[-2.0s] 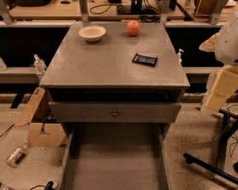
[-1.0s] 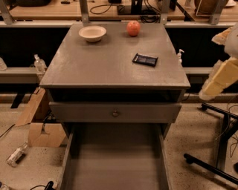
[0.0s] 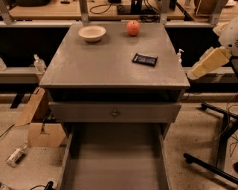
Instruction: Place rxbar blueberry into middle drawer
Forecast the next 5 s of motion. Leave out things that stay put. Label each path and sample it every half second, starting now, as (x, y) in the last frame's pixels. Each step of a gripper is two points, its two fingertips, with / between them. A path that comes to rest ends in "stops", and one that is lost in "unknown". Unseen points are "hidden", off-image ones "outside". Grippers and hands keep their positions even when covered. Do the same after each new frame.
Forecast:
robot gripper with yellow fingers: (190, 77)/(195, 67) (177, 79)/(181, 68) (159, 72)/(164, 61) (147, 66)/(152, 56) (145, 66)/(150, 55) (143, 66)/(148, 55) (145, 69)/(150, 58) (145, 71)/(150, 59) (148, 66)/(152, 56) (150, 64)/(154, 57) (150, 64)/(154, 57)

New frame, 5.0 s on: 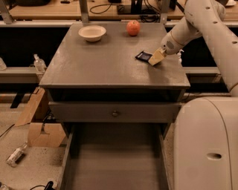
dark blue rxbar snack bar: (148, 59) (145, 56) (142, 47) (150, 44) (156, 68) (151, 106) (146, 120) (141, 144) (136, 164) (133, 168) (132, 169)
robot gripper with yellow fingers: (150, 64)/(154, 57) (147, 60)/(150, 54) (145, 53)/(148, 46) (151, 54)/(157, 44) (157, 79)/(164, 68) (151, 116)/(160, 103) (147, 130)/(155, 116) (142, 153)/(149, 140) (137, 172)/(144, 160) (134, 176)/(141, 165) (132, 176)/(139, 166)

